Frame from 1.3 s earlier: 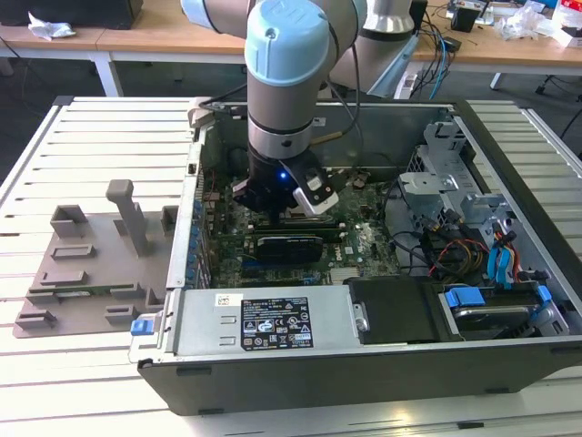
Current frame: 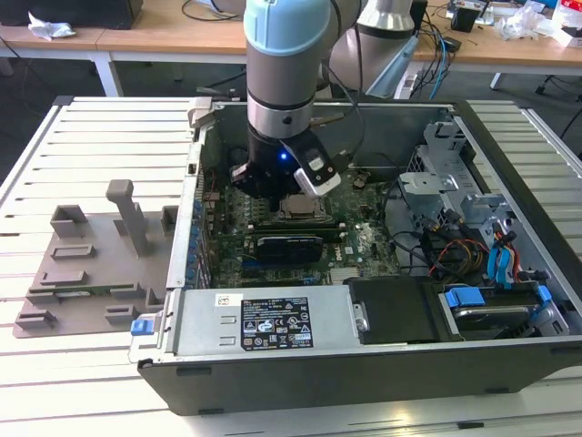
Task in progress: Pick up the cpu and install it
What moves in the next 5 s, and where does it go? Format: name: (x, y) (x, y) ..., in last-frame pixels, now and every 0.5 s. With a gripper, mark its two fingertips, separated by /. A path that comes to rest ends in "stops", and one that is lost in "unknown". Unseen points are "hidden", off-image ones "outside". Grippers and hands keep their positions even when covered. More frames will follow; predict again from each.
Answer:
gripper: (274, 207)/(274, 207) (274, 203)/(274, 203) (275, 202)/(275, 203) (279, 202)/(279, 202) (286, 199)/(285, 199) (290, 197)/(290, 197) (294, 195)/(293, 195) (297, 194)/(296, 194) (299, 192)/(298, 192) (299, 191)/(299, 191) (300, 184)/(300, 184)

